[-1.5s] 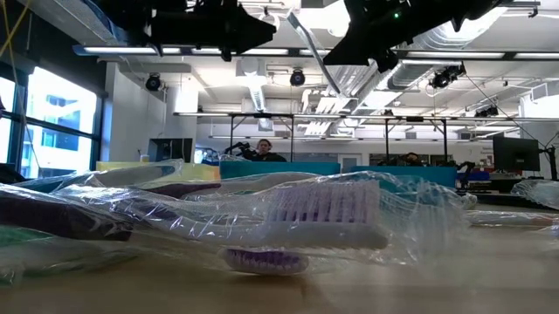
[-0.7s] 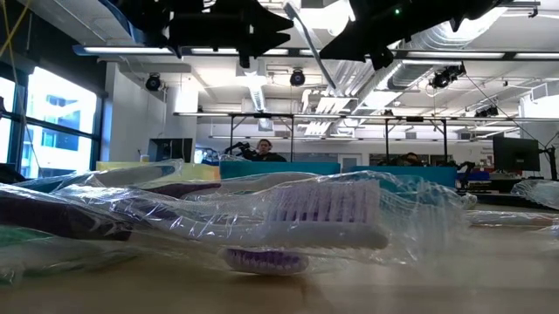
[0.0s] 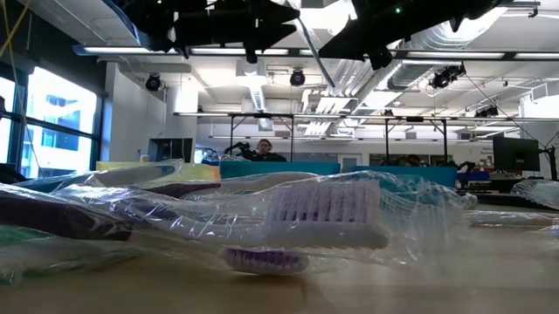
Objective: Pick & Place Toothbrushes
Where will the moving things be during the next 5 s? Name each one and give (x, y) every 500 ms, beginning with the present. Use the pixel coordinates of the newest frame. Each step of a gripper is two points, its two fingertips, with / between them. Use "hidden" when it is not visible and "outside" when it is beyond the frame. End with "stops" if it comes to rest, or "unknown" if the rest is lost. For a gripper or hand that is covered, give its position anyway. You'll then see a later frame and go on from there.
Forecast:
wrapped blue and white toothbrush: (312, 44) (312, 44) (313, 45) (313, 45) (313, 45) (313, 45) (311, 51) (304, 63) (276, 110) (266, 126) (263, 144)
robot's left gripper: (297, 26)/(300, 13) (311, 19)/(313, 5) (311, 20)/(314, 7) (311, 19)/(313, 6) (311, 18)/(313, 8) (312, 14)/(312, 13) (312, 22)/(312, 22) (307, 30)/(307, 30) (285, 89)/(285, 89) (277, 105)/(277, 105) (285, 128)/(285, 128)
robot's right gripper: (320, 53)/(320, 53) (320, 53)/(320, 53) (321, 55)/(321, 55) (322, 55)/(322, 55) (322, 55)/(322, 55) (321, 54)/(322, 54) (320, 51)/(321, 53) (324, 47)/(332, 57) (343, 51)/(351, 58) (344, 56)/(352, 63) (344, 57)/(352, 63)

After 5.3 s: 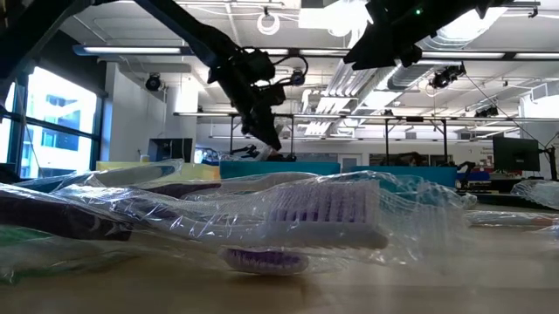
wrapped blue and white toothbrush: (262, 157) (264, 163) (262, 169) hidden hidden hidden hidden hidden hidden hidden hidden
robot's left gripper: (279, 147)/(279, 147) (278, 156)/(279, 155) (287, 149)/(289, 148) (294, 137)/(294, 136) (287, 84)/(287, 84) (281, 82)/(281, 82) (269, 98)/(269, 98) (239, 78)/(239, 78) (207, 48)/(207, 48) stops
robot's right gripper: (346, 61)/(354, 67) (346, 63)/(355, 69) (347, 64)/(355, 69) (349, 63)/(357, 67) (348, 62)/(357, 68) (352, 68)/(361, 73) (358, 76)/(369, 81) (348, 93)/(359, 98) (336, 63)/(341, 75) (342, 31)/(343, 40) (367, 21)/(367, 22)

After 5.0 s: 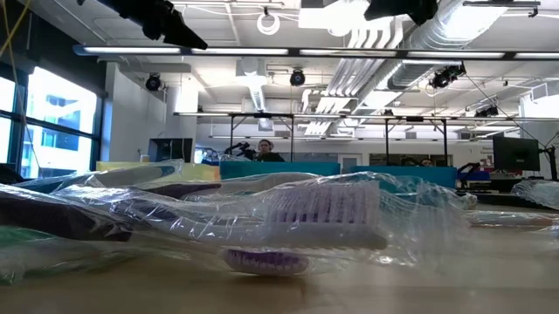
wrapped orange and white toothbrush: (526, 220) (526, 220) (526, 220) (526, 220) (527, 220) (530, 221) (531, 220) (489, 192) (407, 122) (336, 75) (292, 74)
wrapped green and white toothbrush: (543, 194) (543, 194) (543, 194) (543, 194) (543, 194) hidden hidden (536, 169) (508, 179) (506, 196) (510, 207)
robot's right gripper: (367, 21)/(367, 22) (416, 74)/(416, 75) (440, 123)/(438, 125) (478, 159)/(465, 161) (508, 209)/(495, 207) (539, 227)/(521, 224) (526, 236)/(517, 233) (467, 196)/(466, 196) (369, 111)/(370, 112) (310, 35)/(311, 36) (274, 58)/(274, 59)

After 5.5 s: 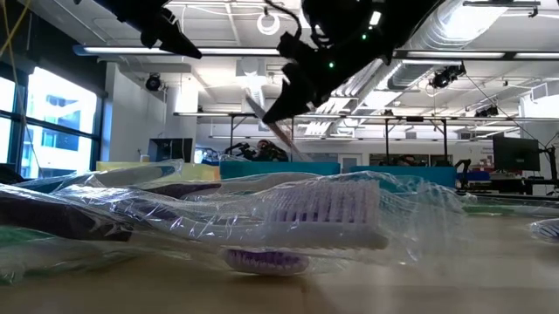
robot's right gripper: (267, 120)/(268, 120) (268, 136)/(269, 136) (266, 134)/(271, 133) (275, 64)/(278, 66) (280, 54)/(280, 54) (311, 38)/(311, 38) (355, 63)/(356, 64) (399, 94)/(399, 94) (464, 114)/(464, 114) (490, 117)/(490, 117) (493, 119)/(492, 120)

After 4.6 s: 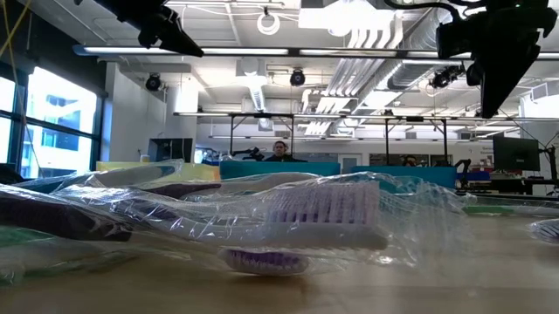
wrapped green and white toothbrush: (510, 207) (510, 207) (510, 207) (510, 207) (510, 207) (510, 207) (498, 196) (487, 186) (475, 175) (382, 93) (333, 33)
robot's left gripper: (203, 55)/(203, 55) (203, 55)/(203, 55) (203, 55)/(203, 55) (203, 55)/(203, 55) (202, 55)/(202, 55) (202, 55)/(202, 55) (202, 55)/(202, 55) (202, 55)/(202, 55) (202, 56)/(202, 56) (220, 41)/(220, 41) (254, 16)/(254, 16)
robot's right gripper: (487, 118)/(487, 118) (493, 118)/(491, 121) (495, 142)/(492, 146) (513, 185)/(509, 186) (510, 208)/(509, 207) (515, 221)/(511, 218) (515, 221)/(514, 220) (515, 220)/(515, 220) (481, 180)/(481, 181) (378, 97)/(378, 98) (336, 36)/(336, 37)

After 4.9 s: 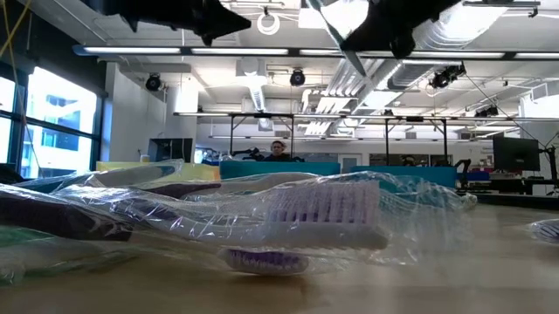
wrapped green and white toothbrush: (336, 37) (318, 17) (309, 18) (300, 19) (302, 24) (302, 24) (289, 47) (275, 71) (271, 99) (268, 141) (265, 157)
robot's left gripper: (251, 23)/(251, 23) (258, 2)/outside outside outside outside outside outside (278, 50)/(278, 50) (281, 85)/(281, 85) (280, 133)/(281, 133) (276, 155)/(276, 155)
robot's right gripper: (342, 48)/(342, 49) (318, 27)/(319, 28) (299, 20)/(300, 21) (299, 23)/(300, 23) (301, 29)/(302, 30) (301, 30)/(302, 31) (302, 20)/(308, 28) (334, 14)/(344, 26) (338, 26)/(349, 34) (344, 25)/(355, 32) (344, 27)/(356, 34)

